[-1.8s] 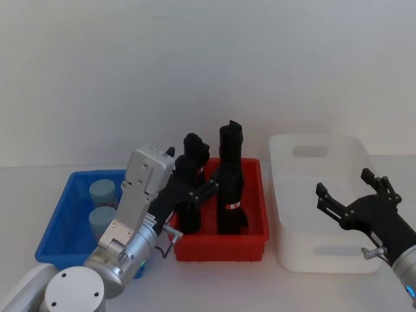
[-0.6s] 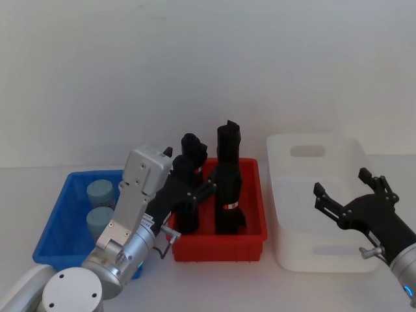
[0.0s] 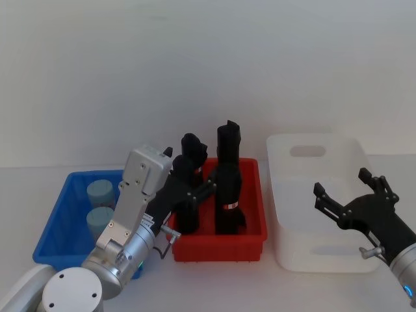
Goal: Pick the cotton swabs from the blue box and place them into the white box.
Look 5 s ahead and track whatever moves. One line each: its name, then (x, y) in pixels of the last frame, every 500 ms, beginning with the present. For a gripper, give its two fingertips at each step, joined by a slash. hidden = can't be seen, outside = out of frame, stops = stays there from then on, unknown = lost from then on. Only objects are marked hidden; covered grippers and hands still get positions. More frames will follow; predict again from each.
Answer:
robot's right gripper: (318, 188)/(362, 174) (318, 188)/(362, 174) (318, 188)/(361, 174) (300, 192)/(338, 175) (275, 199)/(307, 178) (252, 206)/(277, 179) (239, 200)/(262, 173) (229, 194)/(252, 167) (219, 192)/(241, 167) (215, 189)/(233, 169) (218, 184)/(227, 173)

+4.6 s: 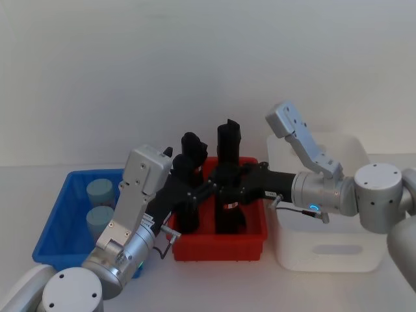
black roll of garbage bags: (229, 198) (228, 194) (226, 190) (224, 187) (233, 159) (263, 125) (297, 110) (330, 176) (339, 217) (337, 227) (337, 227)
robot's left gripper: (170, 154)/(212, 174) (170, 154)/(212, 174) (170, 154)/(212, 174) (170, 154)/(212, 174) (170, 154)/(212, 174) (170, 154)/(212, 174) (171, 154)/(212, 174) (170, 154)/(212, 174) (171, 154)/(212, 174) (164, 150)/(205, 171) (142, 156)/(180, 177)
robot's right gripper: (216, 187)/(231, 170) (218, 184)/(227, 173) (218, 183)/(226, 174) (215, 169)/(222, 160) (223, 146)/(232, 136) (254, 97)/(264, 87) (293, 82)/(306, 72) (319, 106)/(339, 96) (321, 124)/(360, 106) (324, 128)/(365, 110) (325, 129)/(366, 112)

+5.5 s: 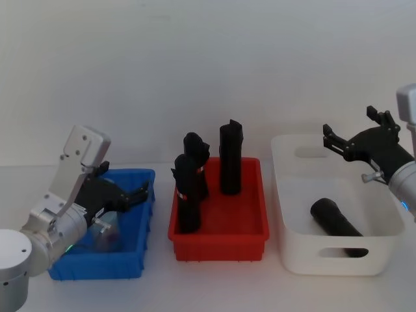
robot's left gripper: (106, 169)/(143, 187) (87, 188)/(124, 205) (85, 196)/(122, 211) (90, 203)/(126, 217) (81, 210)/(117, 222) (79, 218)/(115, 229) (79, 221)/(115, 233) (83, 218)/(119, 229) (88, 209)/(124, 221) (95, 209)/(120, 216) (96, 208)/(120, 215)

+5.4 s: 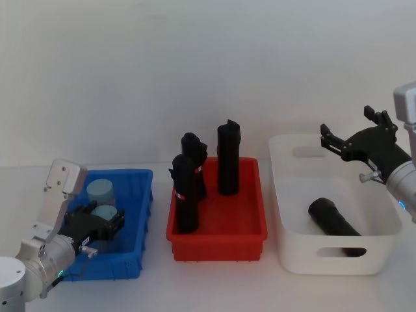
cotton swab jar with blue lid: (107, 228) (107, 216) (107, 204) (109, 183) (118, 156) (126, 138) (133, 127) (140, 120) (150, 116) (155, 112) (162, 112)
robot's left gripper: (96, 208)/(120, 215) (96, 204)/(121, 211) (95, 189)/(120, 196) (95, 161)/(121, 170) (104, 131)/(131, 140) (111, 115)/(138, 126) (118, 101)/(146, 112) (127, 96)/(155, 108) (138, 93)/(165, 105) (144, 87)/(172, 100) (150, 86)/(178, 101)
robot's right gripper: (325, 129)/(366, 112) (325, 129)/(366, 112) (325, 129)/(366, 112) (323, 129)/(364, 112) (298, 129)/(335, 107) (267, 132)/(300, 105) (246, 139)/(275, 108) (214, 151)/(238, 115) (192, 155)/(212, 116) (184, 154)/(204, 117) (180, 152)/(201, 115)

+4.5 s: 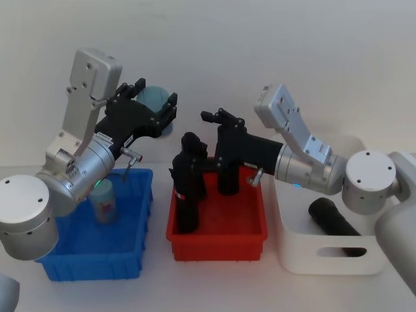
cotton swab jar with blue lid: (155, 112) (162, 112) (171, 114) (180, 116) (184, 117) (186, 118) (186, 118) (189, 117) (210, 114) (255, 110) (306, 117)
robot's left gripper: (144, 87)/(172, 100) (150, 86)/(178, 101) (158, 91)/(186, 106) (168, 91)/(195, 106) (174, 93)/(201, 108) (175, 94)/(202, 109) (176, 94)/(203, 110) (169, 91)/(209, 114) stops
robot's right gripper: (184, 154)/(204, 117) (180, 152)/(201, 115) (177, 146)/(199, 110) (171, 147)/(193, 111) (170, 140)/(192, 108) (173, 133)/(188, 111) (173, 132)/(188, 110) (174, 132)/(190, 110) (198, 128)/(215, 107) (242, 122)/(262, 103) (293, 128)/(318, 114)

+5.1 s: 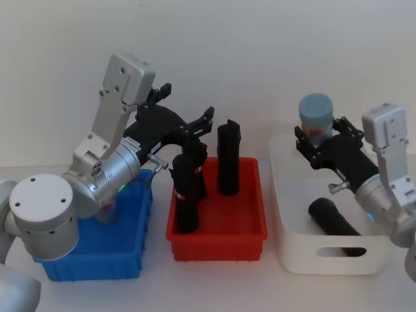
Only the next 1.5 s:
cotton swab jar with blue lid: (317, 119) (330, 136) (312, 170) (302, 216)
robot's right gripper: (301, 131)/(326, 119) (311, 148)/(335, 139) (296, 153)/(322, 143) (288, 157)/(321, 142)

